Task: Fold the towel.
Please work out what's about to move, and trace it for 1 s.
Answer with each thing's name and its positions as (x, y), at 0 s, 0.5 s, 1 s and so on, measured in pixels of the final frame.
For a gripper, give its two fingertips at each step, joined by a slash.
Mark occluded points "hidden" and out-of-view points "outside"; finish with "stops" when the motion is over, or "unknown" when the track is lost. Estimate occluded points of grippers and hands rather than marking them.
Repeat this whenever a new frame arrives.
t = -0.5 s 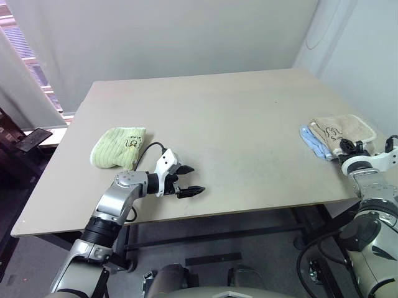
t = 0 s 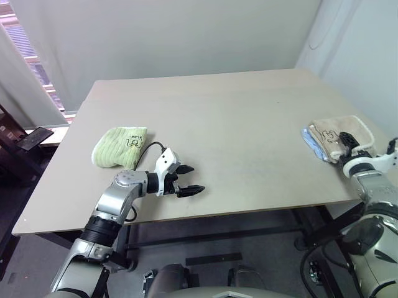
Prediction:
beige folded towel: (342, 138) (346, 139) (353, 143)
left gripper: (205, 188)/(194, 169) (203, 181)/(192, 163) (191, 163)/(182, 144)
right gripper: (340, 150)/(341, 133) (338, 156)/(337, 147) (284, 162)/(297, 145)

